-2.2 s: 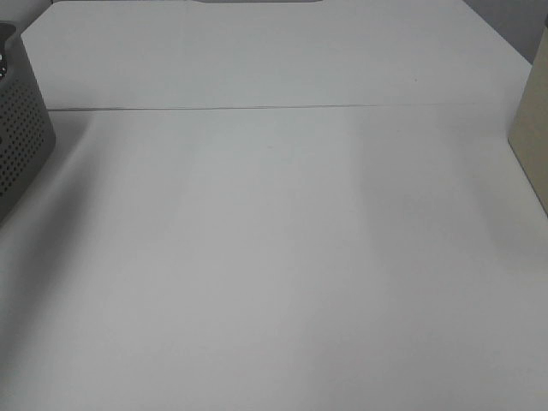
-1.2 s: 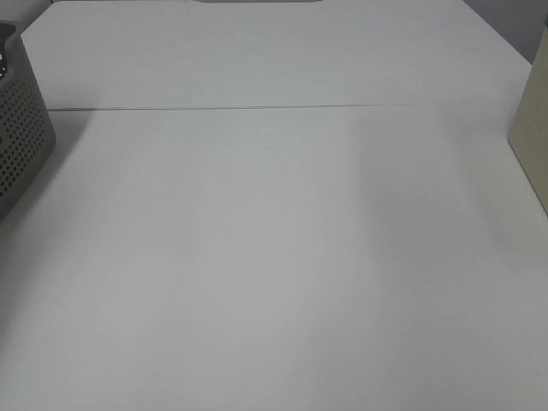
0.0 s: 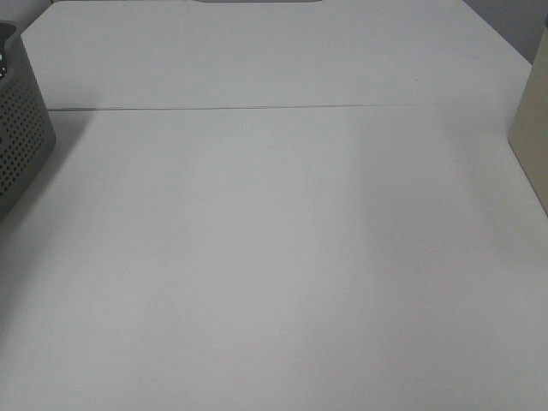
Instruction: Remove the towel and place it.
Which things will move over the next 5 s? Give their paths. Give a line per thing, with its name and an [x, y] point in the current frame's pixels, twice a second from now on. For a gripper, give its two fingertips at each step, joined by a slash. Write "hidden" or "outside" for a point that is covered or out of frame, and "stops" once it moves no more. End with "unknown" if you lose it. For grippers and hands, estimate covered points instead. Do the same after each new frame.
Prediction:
dark grey towel: hidden hidden hidden hidden [2, 47] [97, 45] [144, 74] [192, 92] [221, 99] [227, 99] [232, 102]
right gripper: outside outside outside outside outside outside outside [445, 134]/[484, 111] [360, 128]/[382, 111] [283, 169]/[314, 151] [288, 177]/[317, 159]

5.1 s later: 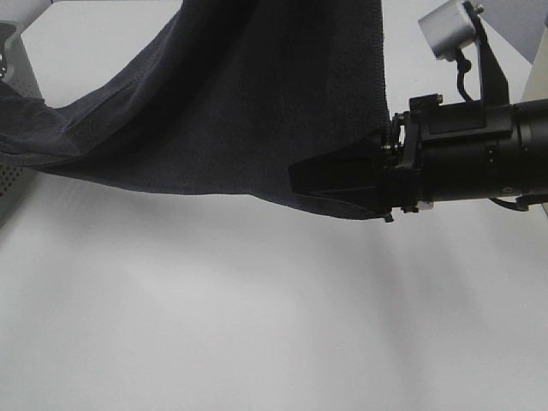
dark grey towel: [233, 103] [266, 125] [296, 144] [302, 142] [313, 137] [337, 123] [343, 107] [281, 89] [307, 65] [253, 58] [286, 66]
right gripper: [289, 178]/[319, 160] [294, 187]/[311, 173] [300, 195]/[306, 185] [311, 192]/[316, 184] [339, 177]/[342, 168] [409, 149]/[406, 139] outside outside outside outside outside

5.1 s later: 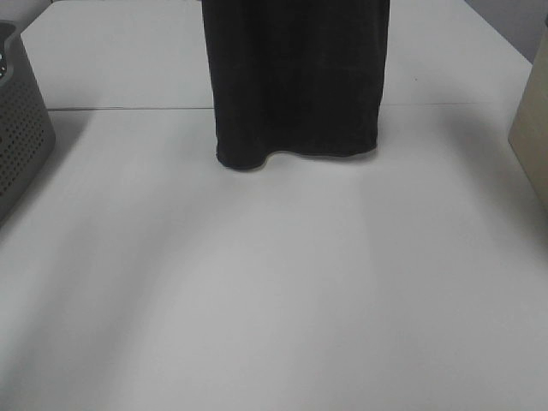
dark grey towel: [296, 69] [264, 60] [264, 53] [255, 56] [252, 60] [245, 72] [238, 83] [234, 99] [238, 129] [252, 177] [261, 242]
left gripper: outside outside outside outside outside outside outside [52, 83]/[60, 73] [55, 131]/[63, 121] [50, 209]/[59, 199] [52, 317]/[61, 307]
right gripper: outside outside outside outside outside outside outside [427, 17]/[419, 10] [431, 60]/[423, 51] [437, 142]/[428, 131] [461, 265]/[450, 255]

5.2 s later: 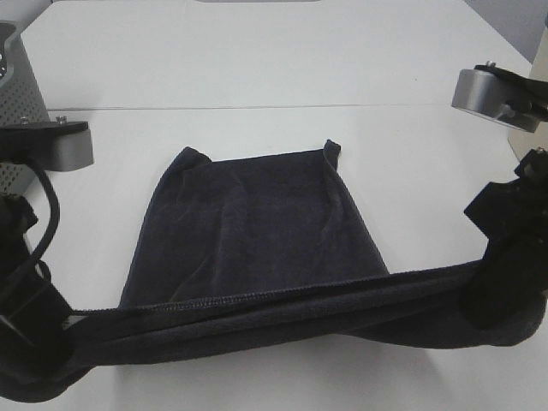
dark grey towel: [261, 270] [261, 261] [253, 137] [252, 104] [252, 72] [240, 60] [232, 51] [236, 52] [237, 55] [229, 60] [225, 60]
left gripper: [56, 363]/[66, 353] [55, 345]/[64, 335] [51, 101]/[62, 91] outside outside outside outside outside outside outside outside
right gripper: [476, 320]/[466, 311] [478, 302]/[468, 292] [478, 77]/[468, 67] outside outside outside outside outside outside outside outside

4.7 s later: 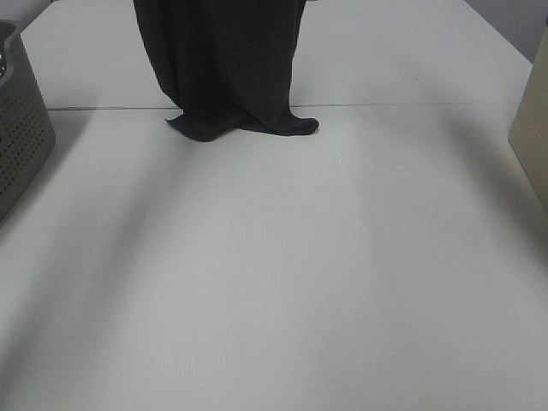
dark grey towel: [224, 60] [226, 60] [222, 61] [209, 82] [234, 170] [249, 255] [253, 293] [253, 297] [253, 301] stops
left gripper: outside outside outside outside outside outside outside outside [51, 409]/[62, 409] [66, 409]/[77, 409] [78, 409]/[107, 409]
right gripper: outside outside outside outside [462, 170]/[452, 158] [467, 284]/[457, 273] [474, 367]/[464, 358] [481, 388]/[471, 383] [489, 408]/[479, 408] [496, 409]/[485, 409] [506, 409]/[462, 409]

